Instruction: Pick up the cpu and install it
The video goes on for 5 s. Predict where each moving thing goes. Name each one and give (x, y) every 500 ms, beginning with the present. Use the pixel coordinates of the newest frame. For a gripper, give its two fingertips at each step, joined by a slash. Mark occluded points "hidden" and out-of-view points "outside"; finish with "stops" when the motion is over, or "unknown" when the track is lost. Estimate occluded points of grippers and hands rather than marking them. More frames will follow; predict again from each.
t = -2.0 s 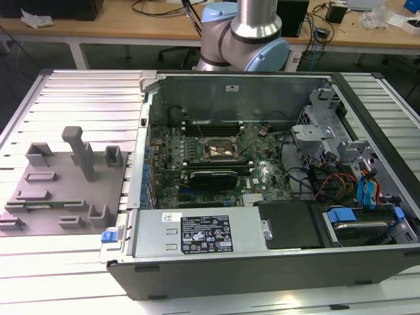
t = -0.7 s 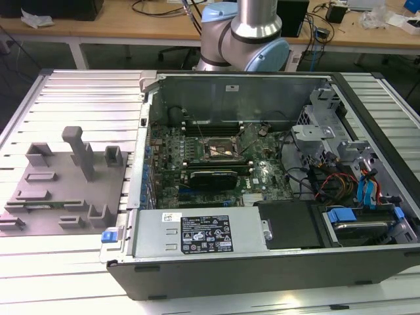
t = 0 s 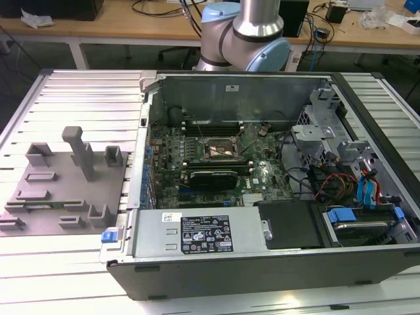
silver square CPU: hidden hidden hidden (30, 26) (48, 27) (78, 28) (113, 29) (143, 29) (169, 30) (191, 31) (215, 31)
gripper: outside outside (18, 38)/outside (49, 38)/(12, 37) (72, 38)/(35, 38) (104, 39)/(68, 38) (138, 39)/(102, 38) (161, 39)/(126, 38) (185, 39)/(150, 39) (205, 39)/(170, 39) (229, 39)/(195, 39)

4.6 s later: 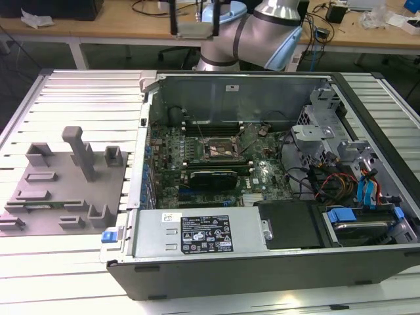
silver square CPU: (195, 31) (220, 31) (241, 32) (248, 33) (250, 36) (248, 45) (247, 54) (247, 62) (246, 70) (245, 78) (244, 85)
gripper: (208, 39)/(174, 39) (233, 39)/(199, 39) (254, 40)/(220, 39) (264, 40)/(231, 39) (263, 43)/(230, 42) (262, 53)/(230, 52) (261, 62)/(229, 61) (260, 70)/(229, 69) (259, 76)/(229, 76) (258, 83)/(229, 83) (257, 90)/(228, 90)

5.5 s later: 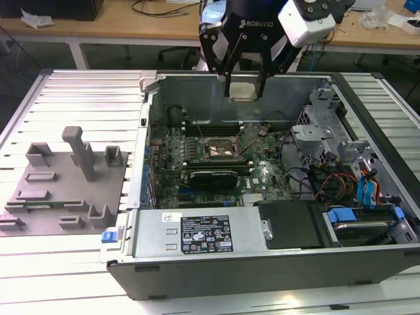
silver square CPU: (243, 92) (241, 99) (240, 106) (239, 114) (236, 115) (234, 116) (232, 117) (229, 119) (227, 122) (226, 125) (225, 127)
gripper: (255, 96)/(227, 96) (254, 103)/(227, 103) (253, 110)/(226, 110) (251, 117)/(225, 117) (251, 117)/(225, 117) (247, 119)/(222, 119) (243, 120)/(219, 120) (240, 122)/(217, 122) (239, 125)/(216, 125) (238, 129)/(216, 129) (236, 129)/(215, 129)

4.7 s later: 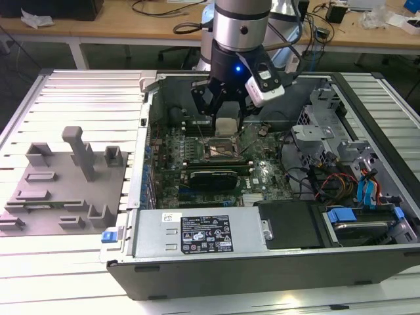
gripper: (237, 129)/(215, 129) (236, 129)/(214, 129) (232, 130)/(212, 130) (230, 133)/(210, 133) stops

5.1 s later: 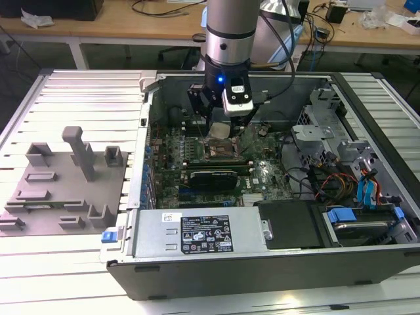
gripper: (230, 136)/(210, 131) (230, 137)/(211, 131) (230, 137)/(211, 131) (230, 138)/(211, 131) (229, 139)/(212, 130) (229, 140)/(213, 130) (228, 141)/(213, 130) (227, 143)/(215, 130) (226, 143)/(215, 131) stops

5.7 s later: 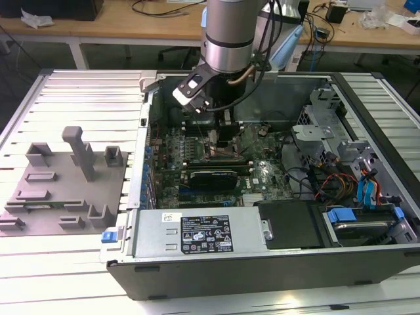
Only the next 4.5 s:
silver square CPU: (219, 136) (219, 137) (220, 138) (221, 139) (221, 141) (221, 144) (221, 145) stops
gripper: (221, 147)/(219, 132) (221, 147)/(219, 132) (222, 148)/(219, 133) (224, 149)/(221, 134) (224, 151)/(221, 136) (223, 153)/(221, 139) (223, 155)/(220, 141) stops

